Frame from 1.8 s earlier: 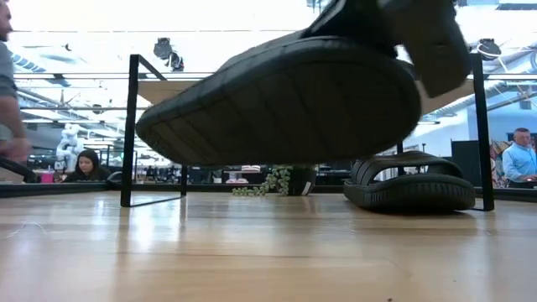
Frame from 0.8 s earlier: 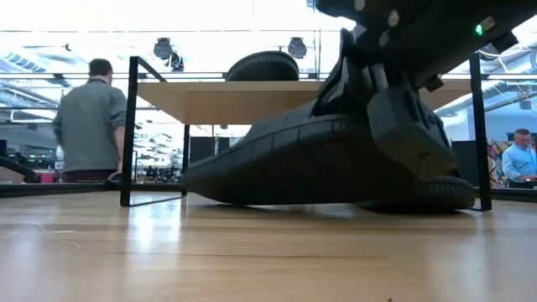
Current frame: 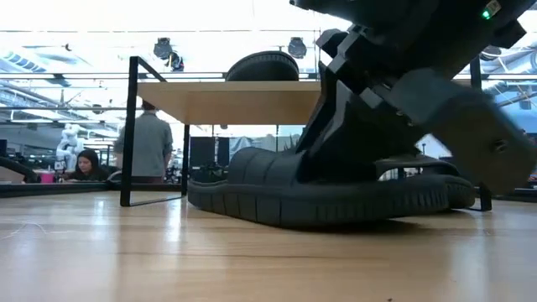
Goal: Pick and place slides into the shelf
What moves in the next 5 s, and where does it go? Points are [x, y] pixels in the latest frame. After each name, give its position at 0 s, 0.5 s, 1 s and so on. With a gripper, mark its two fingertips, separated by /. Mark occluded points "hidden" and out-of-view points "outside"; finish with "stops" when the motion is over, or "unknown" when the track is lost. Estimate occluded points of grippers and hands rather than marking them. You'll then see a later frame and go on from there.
black slide sandal: [309, 185] [309, 185] [309, 185] [309, 185] [309, 185] [308, 184] [302, 183] [296, 181] [268, 168] [230, 146] [213, 144]
robot's left gripper: outside outside outside outside [340, 90]/[360, 102] [328, 91]/[367, 118] [318, 136]/[341, 178] [307, 159]/[312, 177] [262, 148]/[262, 149] [249, 115]/[249, 116] [233, 111]/[233, 111]
robot's right gripper: [304, 188]/[302, 180] [304, 148]/[295, 118] outside outside outside outside outside outside outside outside outside

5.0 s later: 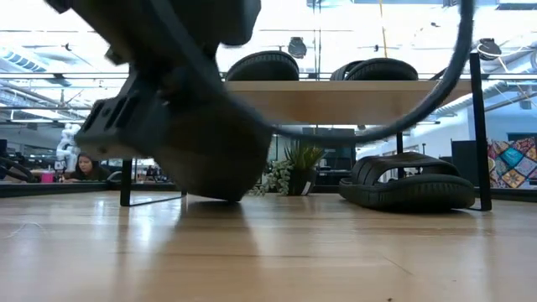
black slide sandal: [213, 144] [190, 171] [189, 181] [195, 182] [203, 169] [222, 154] [241, 152] [248, 168] [255, 179] [261, 183] [261, 183]
robot's left gripper: [233, 111]/[233, 111] [207, 144]/[207, 144] [201, 158]/[199, 166] [211, 151]/[203, 178] [221, 151]/[221, 152] [239, 120]/[239, 120] [255, 123]/[255, 123] [256, 146]/[256, 146] [264, 171]/[261, 185] [277, 164]/[269, 192] [373, 104]/[371, 118]

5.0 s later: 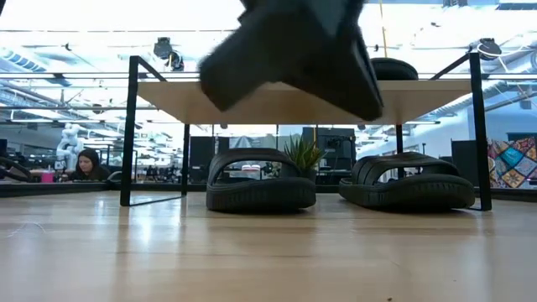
robot's left gripper: [373, 104]/[371, 118] [369, 148]/[369, 148] [340, 178]/[340, 178] [321, 194]/[321, 194] [343, 70]/[343, 70] outside outside [110, 50]/[110, 50] [112, 57]/[112, 57] outside outside
robot's right gripper: outside outside outside outside outside outside outside [454, 51]/[454, 51] [462, 8]/[462, 8] outside outside

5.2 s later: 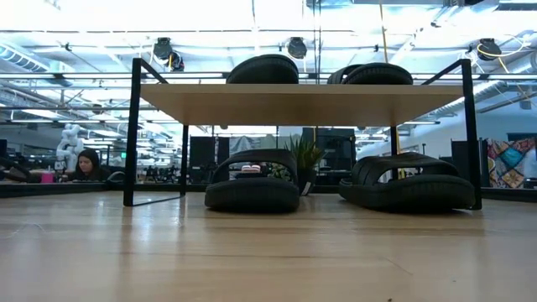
robot's left gripper: outside outside [155, 14]/[155, 14] [148, 39]/[148, 39] [148, 60]/[148, 60] [146, 59]/[146, 59] [145, 70]/[145, 70] [141, 90]/[141, 90] [138, 93]/[138, 93] stops
robot's right gripper: outside outside [457, 34]/[457, 34] [458, 1]/[458, 1] [450, 28]/[450, 28] [446, 9]/[446, 9] [432, 46]/[432, 46] [438, 48]/[438, 48] [461, 42]/[461, 42] [461, 42]/[461, 42] [450, 43]/[450, 43]

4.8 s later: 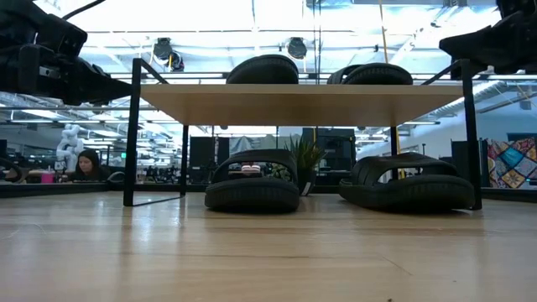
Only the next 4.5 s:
robot's right gripper: [446, 48]/[446, 48] [465, 27]/[465, 27] stops

